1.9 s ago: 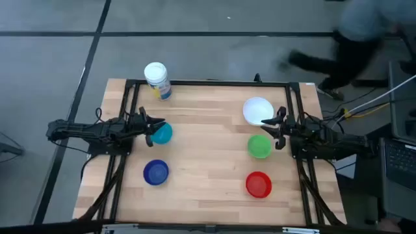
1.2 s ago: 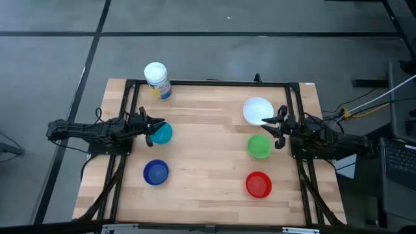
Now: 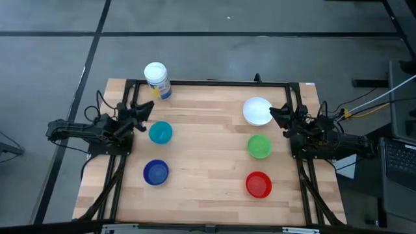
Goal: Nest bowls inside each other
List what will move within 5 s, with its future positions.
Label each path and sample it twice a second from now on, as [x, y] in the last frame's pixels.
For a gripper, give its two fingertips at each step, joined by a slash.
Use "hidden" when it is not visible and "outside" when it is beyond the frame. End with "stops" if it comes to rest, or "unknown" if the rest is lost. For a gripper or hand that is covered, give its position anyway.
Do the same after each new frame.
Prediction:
robot's left gripper: [155, 103]/[156, 105] [162, 109]/[162, 110] [176, 105]/[178, 109] [185, 106]/[187, 111] [188, 109]/[190, 114] [189, 109]/[191, 113] [189, 110]/[190, 114] [189, 107]/[190, 110] stops
robot's right gripper: [270, 112]/[270, 109] [280, 98]/[279, 95] [260, 116]/[262, 112] [273, 133]/[275, 131] [264, 141]/[267, 138] [265, 144]/[268, 141] [265, 144]/[269, 141] [266, 138]/[270, 135] [267, 140]/[270, 137] [265, 141]/[268, 139] [265, 141]/[266, 140]

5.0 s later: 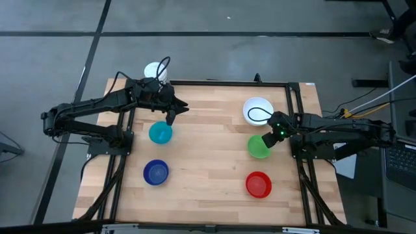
green bowl: [259, 146] [260, 134] [261, 121] [261, 111] stops
robot's right gripper: [265, 141]/[266, 140] [254, 122]/[255, 122] [270, 111]/[270, 111] [270, 107]/[270, 107] [267, 105]/[267, 105] [264, 107]/[270, 105] [248, 114]/[250, 112] [258, 155]/[260, 150] [259, 173]/[261, 169] [261, 176]/[263, 172] [258, 176]/[261, 172]

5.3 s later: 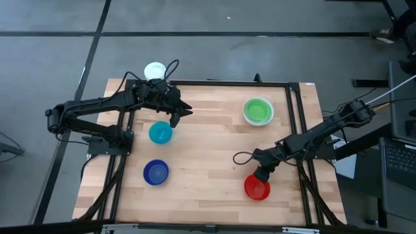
red bowl: [257, 187] [239, 151] [247, 108] [259, 106] [260, 107] [259, 108] [258, 108] stops
robot's left gripper: [192, 109]/[193, 113] [192, 110]/[193, 114] [193, 109]/[194, 113] [193, 109]/[194, 113] [193, 109]/[194, 113] [193, 109]/[194, 113] [193, 109]/[194, 113] [193, 109]/[194, 113] [184, 120]/[185, 123] [166, 133]/[168, 137] [167, 138]/[169, 142]
robot's right gripper: [257, 177]/[258, 176] [245, 144]/[245, 144] [256, 106]/[256, 106] [269, 103]/[269, 103] [269, 105]/[269, 105] [266, 106]/[266, 106] [267, 104]/[267, 104] [263, 105]/[268, 103] [241, 86]/[242, 85] [238, 80]/[239, 77] [236, 85]/[236, 82]

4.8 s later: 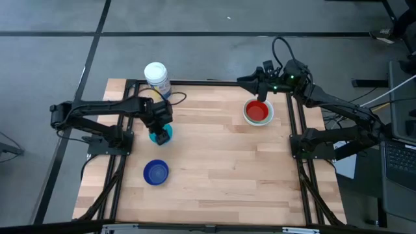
teal bowl: [161, 133] [164, 132] [167, 131] [176, 125] [200, 95] [220, 103] [226, 113] [230, 121] [230, 123] stops
robot's left gripper: [164, 136]/[167, 141] [169, 140]/[172, 144] [169, 143]/[170, 145] [181, 133]/[181, 133] [203, 102]/[203, 102] [217, 111]/[217, 111] [214, 121]/[214, 121] [217, 119]/[217, 119] [218, 121]/[218, 121] [217, 122]/[217, 122] [222, 115]/[216, 115]
robot's right gripper: [237, 84]/[237, 80] [236, 86]/[236, 83] [235, 86]/[235, 83] [236, 84]/[236, 82] [242, 83]/[240, 78] [248, 99]/[249, 95] [250, 113]/[246, 108] [250, 114]/[245, 110] [254, 120]/[246, 115] [247, 122]/[246, 122] [246, 117]/[246, 117]

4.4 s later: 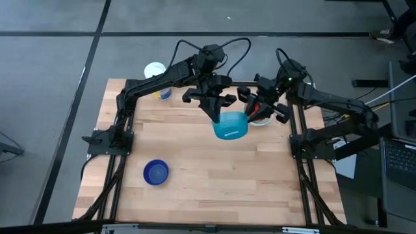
teal bowl: [230, 125] [232, 124] [235, 122] [238, 120] [247, 115] [255, 109] stops
robot's left gripper: [217, 123]/[217, 123] [222, 116]/[217, 116] [220, 97]/[213, 97] [214, 77]/[213, 81] [207, 79]/[207, 83] [208, 79]/[208, 83] [208, 79]/[208, 83] [208, 79]/[208, 83] [208, 79]/[208, 84] [198, 86]/[198, 91] [180, 141]/[180, 145]
robot's right gripper: [247, 121]/[243, 119] [246, 118]/[246, 118] [255, 128]/[255, 128] [248, 119]/[248, 119] [251, 114]/[251, 114] [250, 114]/[250, 114] [253, 112]/[253, 112] [253, 115]/[253, 115] [250, 118]/[254, 113] [230, 100]/[233, 93] [233, 89]/[230, 80]

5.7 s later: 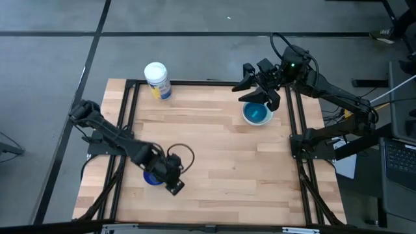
dark blue bowl: [156, 172] [156, 172] [156, 172] [155, 172] [154, 170] [156, 165] [172, 148] [187, 130] [201, 120] [215, 109] [224, 103]
robot's left gripper: [171, 182]/[176, 187] [170, 183]/[176, 187] [164, 180]/[170, 185] [163, 181]/[169, 185] [165, 177]/[171, 180] [160, 174]/[166, 178] [164, 176]/[167, 178] [202, 158]/[202, 158] [187, 125]/[187, 125] [198, 115]/[198, 115] [205, 110]/[205, 110]
robot's right gripper: [239, 100]/[232, 91] [240, 102]/[232, 94] [241, 102]/[233, 93] [241, 100]/[233, 92] [241, 94]/[234, 87] [241, 95]/[234, 87] [241, 92]/[235, 85] [246, 88]/[241, 83] [250, 96]/[239, 91] stops

